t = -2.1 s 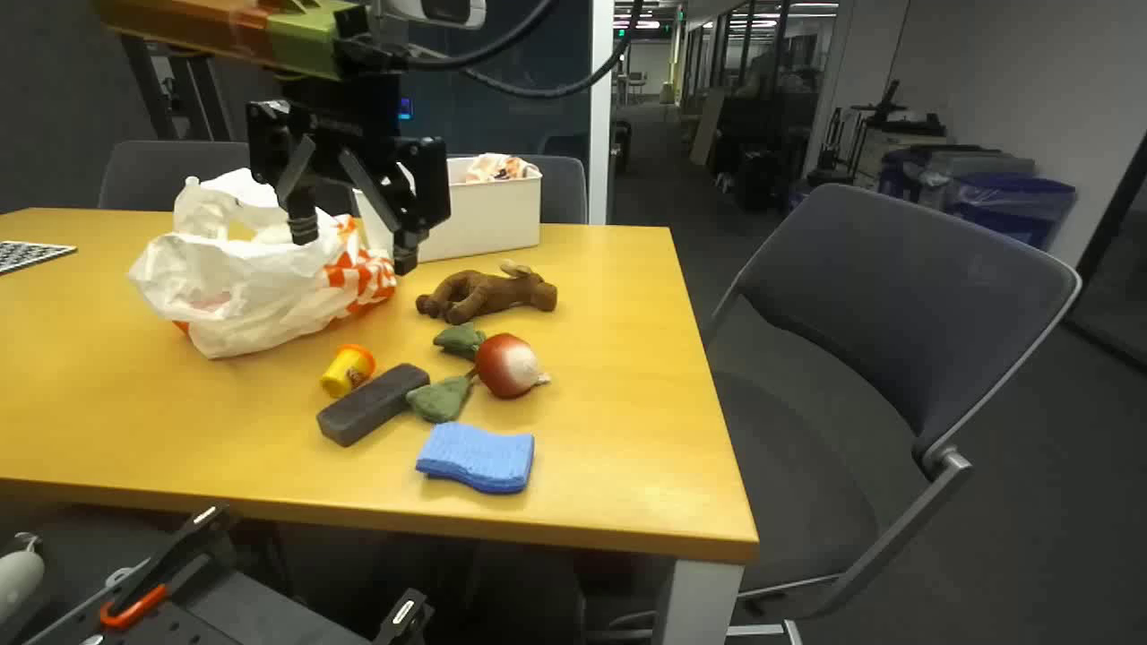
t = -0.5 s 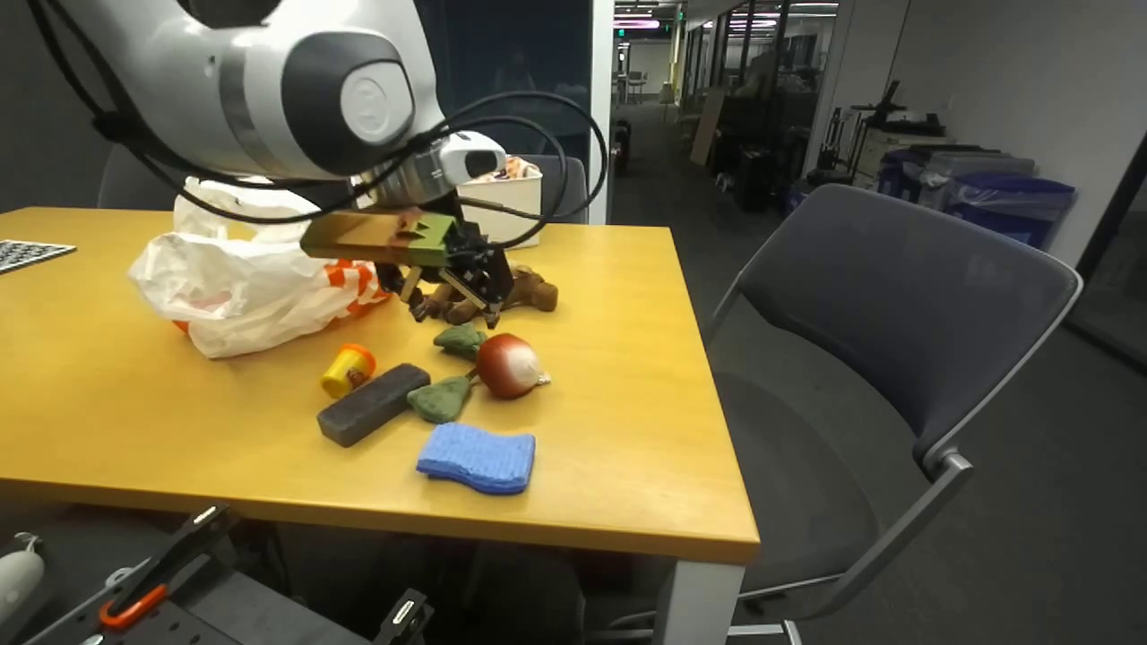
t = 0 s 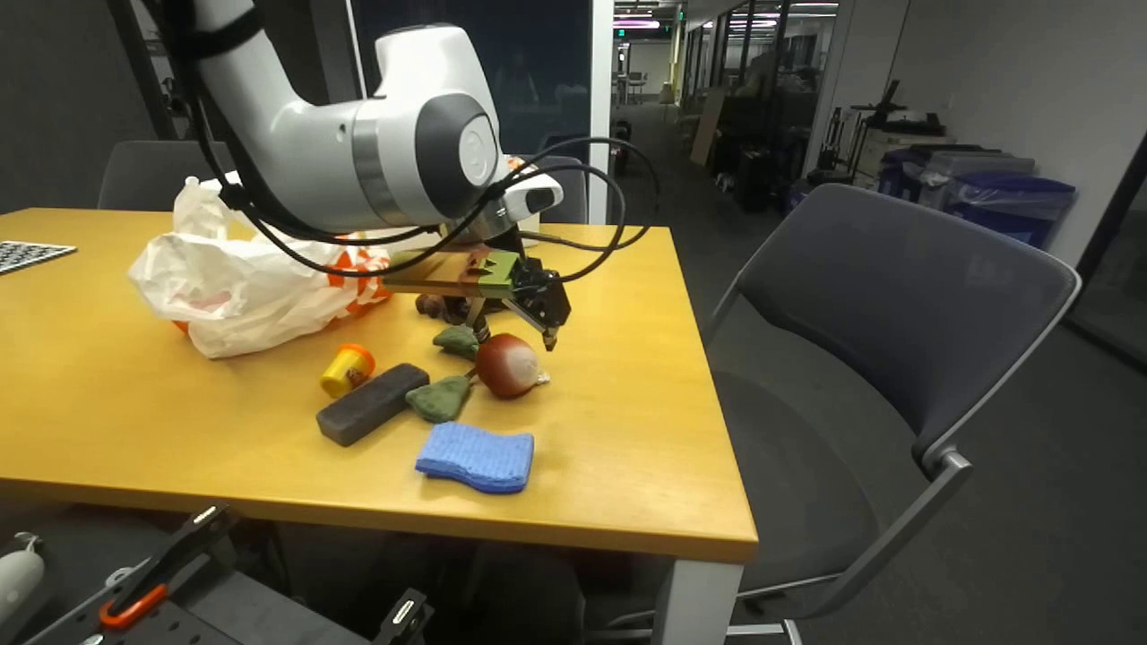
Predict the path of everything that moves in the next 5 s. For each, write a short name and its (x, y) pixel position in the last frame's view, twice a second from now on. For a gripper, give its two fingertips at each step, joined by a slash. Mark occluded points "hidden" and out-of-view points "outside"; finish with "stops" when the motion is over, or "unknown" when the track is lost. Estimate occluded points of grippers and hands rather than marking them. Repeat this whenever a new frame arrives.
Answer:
red plush radish with green leaves: (487, 369) (489, 371) (445, 299) (398, 222) (332, 157) (156, 172) (136, 254) (218, 242) (268, 246) (267, 260) (265, 258)
gripper: (550, 348)/(488, 344) (530, 370)/(495, 365) (513, 345)/(499, 344) (501, 207)/(488, 210) (331, 115)/(317, 121) (162, 134)/(144, 138) (149, 222)/(132, 228) (212, 173)/(200, 180) (307, 247)/(284, 261) (323, 221)/(266, 242) (324, 157)/(259, 166)

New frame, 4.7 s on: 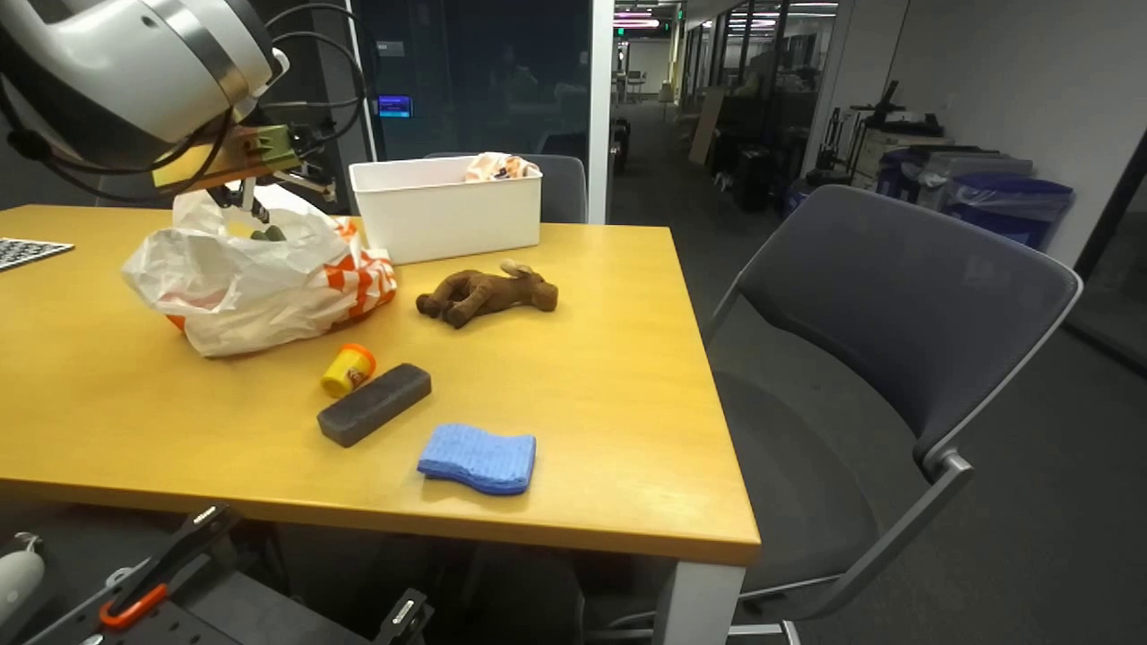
brown plush animal: (486, 294) (486, 294) (486, 294) (486, 294) (486, 294) (488, 293) (497, 282) (504, 250) (482, 152) (321, 124) (84, 171)
gripper: (332, 203)/(270, 219) (333, 146)/(266, 146) (429, 207)/(371, 199) (482, 256)/(434, 245) (514, 293)/(469, 281) (511, 316)/(478, 305) (495, 312)/(487, 309) (508, 261)/(501, 260) (505, 157)/(495, 157) (337, 137)/(325, 138) (77, 172)/(60, 173)

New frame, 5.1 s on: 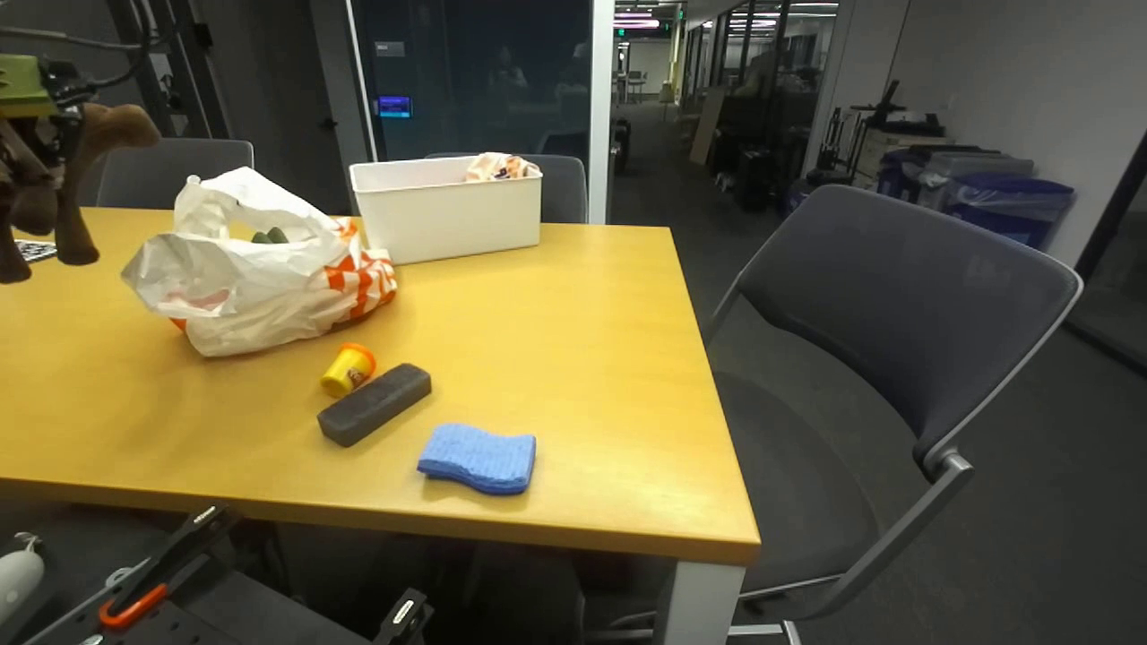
brown plush animal: (48, 183) (93, 202) (175, 169) (233, 235) (249, 268) stops
gripper: (62, 188)/(44, 190) (108, 203)/(93, 206) (188, 165)/(176, 168) (242, 239)/(231, 242) (265, 275)/(232, 282) (273, 212)/(203, 224) (344, 173)/(278, 182) (345, 296)/(282, 287) (352, 343)/(296, 324) (406, 375)/(351, 352) (431, 382)/(376, 358)

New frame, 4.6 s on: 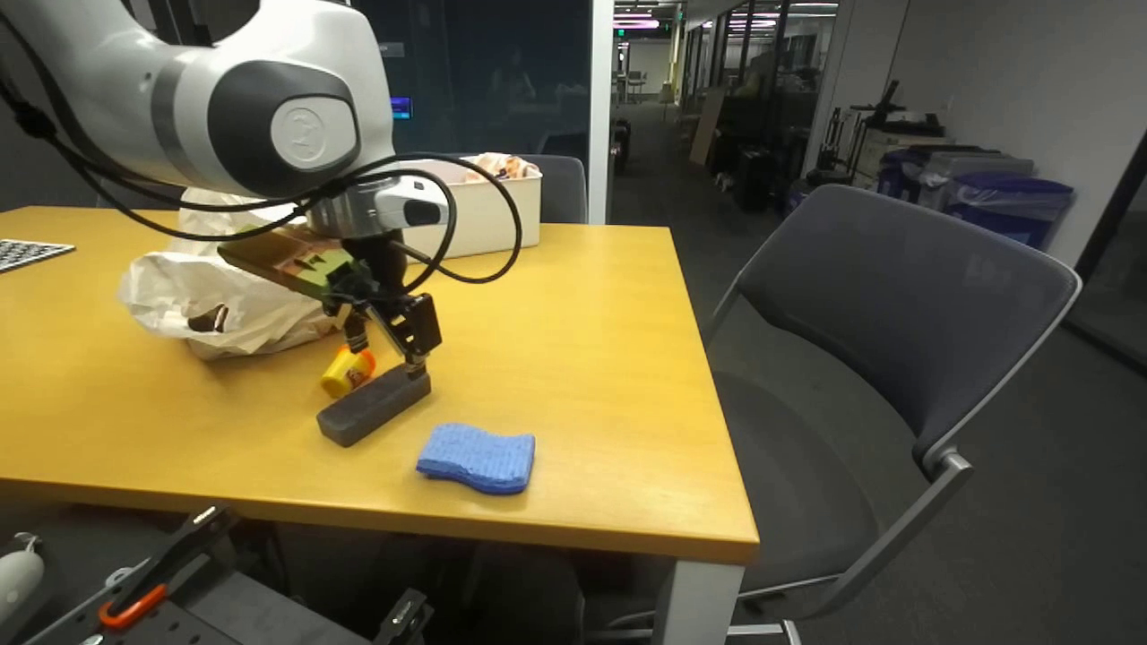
dark gray block eraser: (375, 403) (375, 403) (375, 403) (369, 384) (353, 325) (337, 266) (277, 219) (182, 198) (220, 213) (246, 229) (248, 252)
gripper: (417, 376)/(362, 353) (430, 384)/(375, 360) (422, 402)/(367, 377) (402, 416)/(348, 393) (391, 420)/(355, 406) (405, 314)/(366, 311) (295, 208)/(251, 215) (201, 193)/(156, 209) (245, 204)/(206, 224) (281, 224)/(228, 248) (320, 213)/(260, 236)

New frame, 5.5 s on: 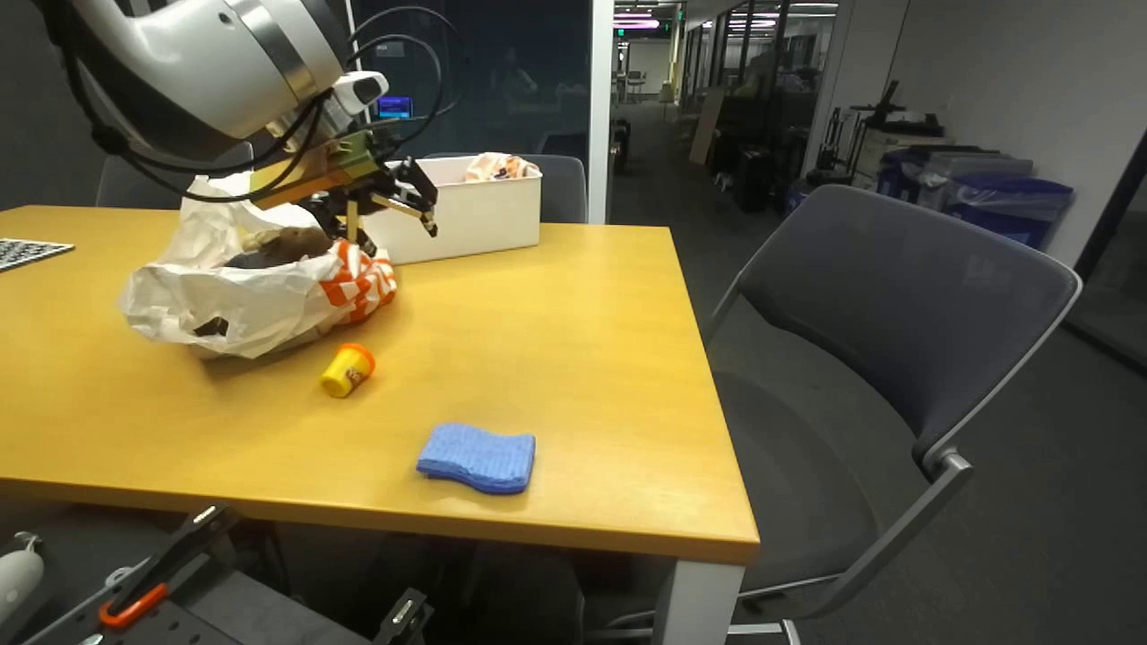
yellow play-doh tub with orange lid: (348, 369) (348, 369) (348, 369) (348, 369) (341, 371) (341, 371) (338, 371) (338, 348) (354, 276) (284, 206) (225, 217)
gripper: (432, 233)/(376, 253) (417, 340)/(356, 343) (373, 358)/(310, 348) (356, 366)/(290, 354) (338, 377)/(292, 371) (345, 378)/(285, 371) (351, 382)/(285, 376) (353, 375)/(322, 373) (401, 277)/(370, 280) (290, 205)/(256, 210) (238, 220)/(204, 228)

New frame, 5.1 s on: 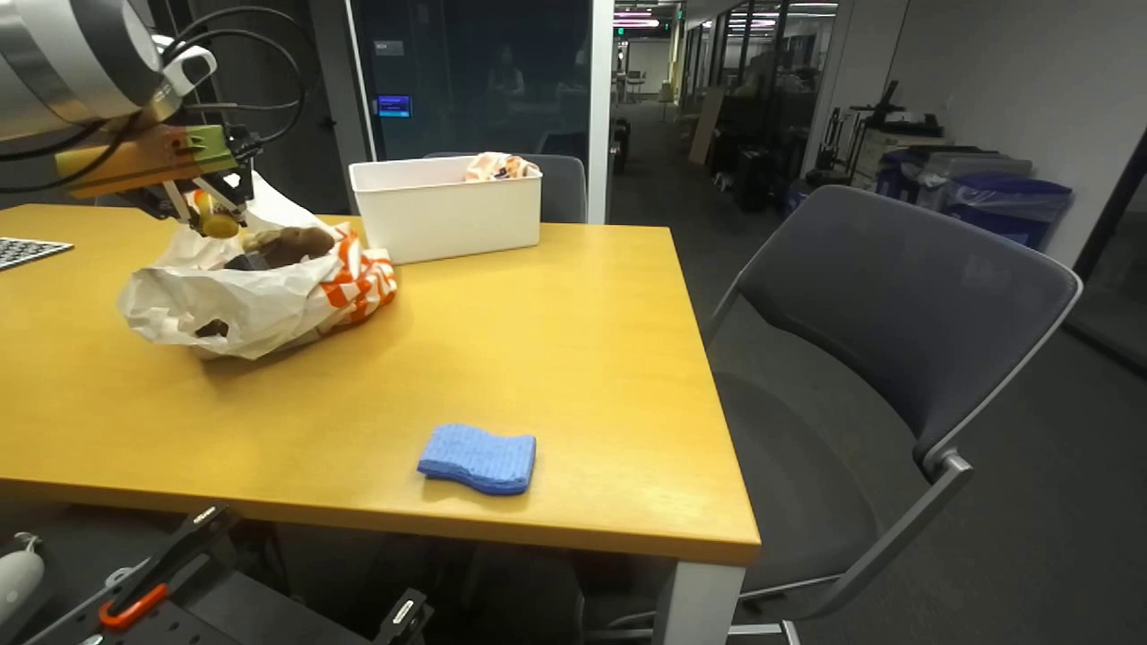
brown plush animal: (256, 276) (256, 276) (266, 277) (282, 279) stops
yellow play-doh tub with orange lid: (217, 219) (225, 248) (222, 271) (231, 278) (226, 283) (226, 283) (226, 283) (226, 283) hidden hidden hidden
blue sponge: (477, 457) (477, 457) (477, 457) (477, 457) (477, 457) (477, 457) (477, 457) (477, 457) (479, 454) (486, 446) (493, 432)
gripper: (243, 223)/(209, 231) (249, 256)/(215, 265) (290, 244)/(227, 259) (411, 233)/(352, 238) (503, 336)/(444, 324) (472, 402)/(421, 377) (460, 427)/(413, 403) (467, 459)/(419, 436) (473, 457)/(440, 445) (468, 443)/(449, 436) (469, 411)/(459, 408)

